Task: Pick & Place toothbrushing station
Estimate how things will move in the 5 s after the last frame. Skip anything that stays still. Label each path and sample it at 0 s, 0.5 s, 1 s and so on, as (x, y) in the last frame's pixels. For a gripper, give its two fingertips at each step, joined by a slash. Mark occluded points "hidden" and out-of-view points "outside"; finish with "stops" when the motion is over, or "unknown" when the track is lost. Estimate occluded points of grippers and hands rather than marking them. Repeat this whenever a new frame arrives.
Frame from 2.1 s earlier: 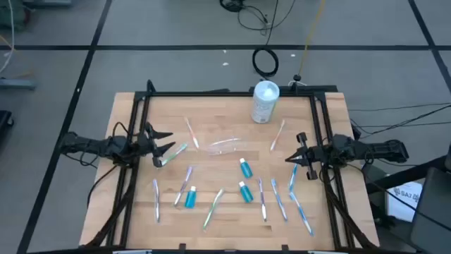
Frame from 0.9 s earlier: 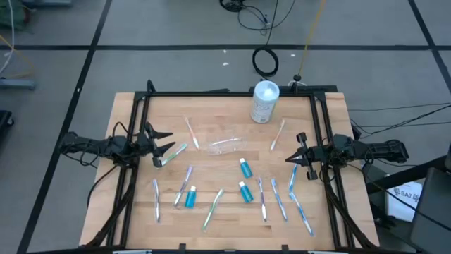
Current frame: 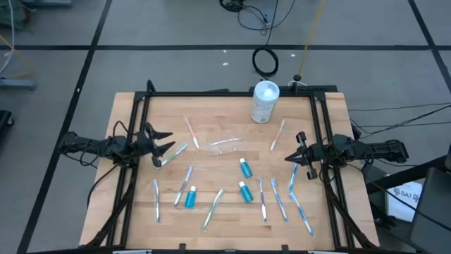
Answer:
robot's left gripper: (173, 134)/(175, 143) (174, 135)/(175, 141) (174, 137)/(175, 144) (181, 140)/(182, 147) (182, 139)/(186, 146) (176, 139)/(180, 145) (173, 145)/(178, 151) (176, 148)/(180, 154) (176, 150)/(179, 155) stops
robot's right gripper: (285, 160)/(285, 160) (288, 158)/(288, 157) (285, 142)/(285, 142) (277, 136)/(277, 136) stops

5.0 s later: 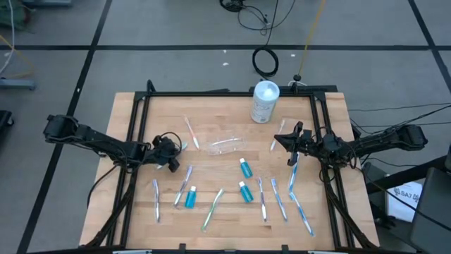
green and white toothbrush: (172, 156) (173, 155) (182, 147) (189, 142) (190, 138) (198, 134) (213, 132) (219, 133) stops
robot's left gripper: (177, 153)/(178, 155) (182, 151)/(182, 152) (189, 141)/(189, 141) (197, 134)/(197, 135) (196, 132)/(196, 132) (204, 127)/(204, 127) (220, 123)/(220, 123) (224, 128)/(224, 128) (224, 129)/(224, 129) (221, 129)/(221, 129) (217, 130)/(219, 132)

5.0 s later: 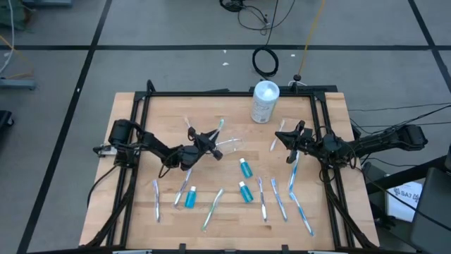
robot's left gripper: (217, 130)/(219, 132) (214, 134)/(220, 140) (216, 135)/(222, 142) (211, 133)/(217, 140) (218, 130)/(223, 138) (218, 128)/(222, 138) (202, 128)/(207, 137) (184, 129)/(190, 136) (186, 132)/(192, 138) (189, 147)/(193, 154) (194, 175)/(197, 182)
robot's right gripper: (276, 134)/(276, 134) (275, 135)/(275, 135) (273, 139)/(275, 135) (273, 141)/(275, 134) (273, 141)/(275, 135) (273, 139)/(275, 132) (273, 138)/(276, 132) (273, 140)/(275, 134) (263, 146)/(264, 139) (255, 149)/(257, 142) (255, 149)/(256, 142)

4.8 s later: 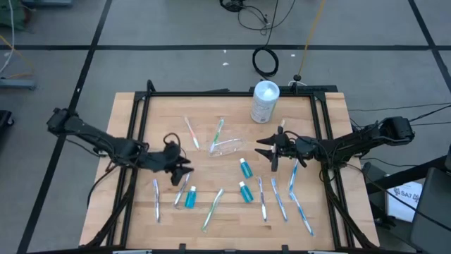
small teal bottle with white cap: (191, 198) (191, 198) (191, 198) (191, 198) (191, 198) (191, 198) (190, 198) (189, 198) (197, 197) (201, 196) (202, 195)
robot's left gripper: (192, 163)/(195, 171) (192, 186)/(196, 192) (191, 185)/(196, 191) (189, 186)/(196, 191) (189, 185)/(196, 189) (189, 186)/(195, 190) (189, 186)/(195, 191) (190, 188)/(194, 191) (201, 188)/(204, 192) (205, 183)/(208, 187) (206, 182)/(209, 186)

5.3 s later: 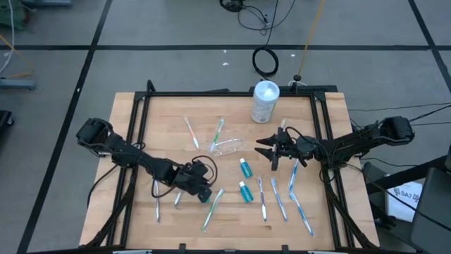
small teal bottle with white cap: (204, 193) (210, 188) (212, 186) (214, 185) (222, 178) (231, 158) (229, 138) (226, 135) (230, 134) (229, 135) (230, 139)
robot's left gripper: (209, 181)/(212, 185) (212, 177)/(215, 181) (212, 177)/(215, 181) (215, 174)/(217, 178) (222, 167)/(224, 171) (232, 147)/(234, 151) (226, 128)/(229, 132) (224, 126)/(227, 129) (228, 127)/(232, 130) stops

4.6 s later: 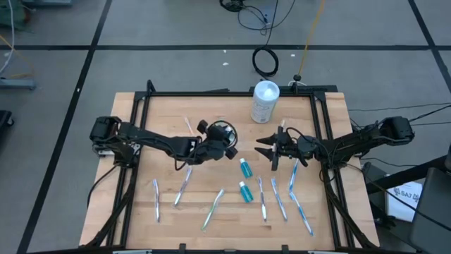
robot's left gripper: (228, 127)/(231, 130) (226, 129)/(230, 133) (227, 131)/(231, 134) (228, 132)/(232, 135) (229, 132)/(232, 135) (228, 131)/(234, 138) (228, 128)/(235, 134) (221, 128)/(228, 136) (213, 131)/(219, 140) (206, 135)/(211, 144) (194, 132)/(200, 141)
robot's right gripper: (255, 148)/(256, 141) (255, 147)/(256, 140) (255, 147)/(256, 140) (255, 147)/(256, 140) (255, 147)/(256, 141) (255, 147)/(256, 141) (255, 147)/(257, 140) (262, 133)/(269, 127) (271, 128)/(279, 124) (280, 127)/(288, 126) (278, 126)/(286, 126)

